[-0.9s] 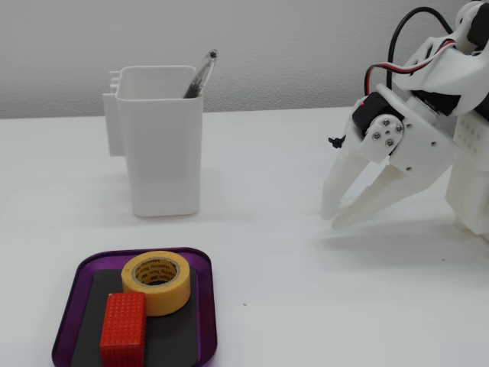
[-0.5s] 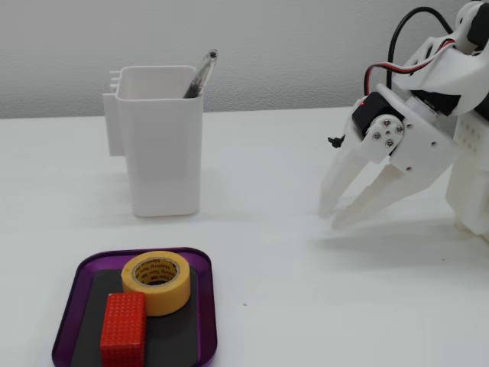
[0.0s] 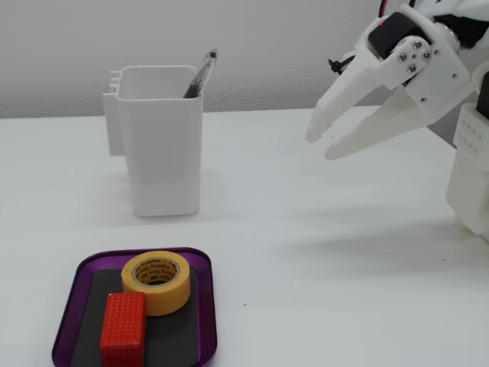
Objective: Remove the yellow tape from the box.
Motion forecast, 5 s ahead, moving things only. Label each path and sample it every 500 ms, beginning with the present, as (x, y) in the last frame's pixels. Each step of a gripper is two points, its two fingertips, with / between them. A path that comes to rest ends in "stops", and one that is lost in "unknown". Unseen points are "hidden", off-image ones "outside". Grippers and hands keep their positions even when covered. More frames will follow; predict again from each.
yellow tape roll: (156, 283) (156, 283) (156, 283) (156, 283) (156, 283) (159, 287) (158, 288) (158, 288) (158, 288) (158, 291) (165, 291)
red block: (123, 330) (123, 330) (123, 330) (123, 330) (123, 330) (122, 331) (118, 332) (117, 333) (117, 333) (114, 333) (111, 335)
gripper: (346, 138)/(342, 131) (281, 179)/(271, 167) (224, 217)/(218, 204) (212, 252)/(206, 237) (209, 264)/(203, 248) (203, 262)/(201, 258) (197, 245)/(197, 245) (221, 105)/(221, 105) (296, 180)/(296, 180) (220, 249)/(213, 235) (212, 281)/(209, 271)

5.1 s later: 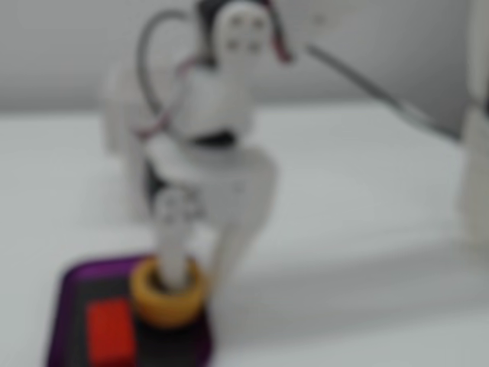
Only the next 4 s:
yellow tape roll: (167, 291) (171, 291) (159, 297) stops
red block: (111, 335) (126, 339) (124, 339) (124, 339) (124, 339) (122, 339) stops
shallow purple box: (130, 317) (141, 318) stops
gripper: (212, 280)/(211, 277) (215, 276)/(214, 275) (204, 255)/(203, 254) (204, 258)/(204, 258) (192, 258)/(188, 248) (198, 268)/(194, 257) (211, 262)/(206, 252) (200, 262)/(196, 251) (196, 265)/(192, 254)

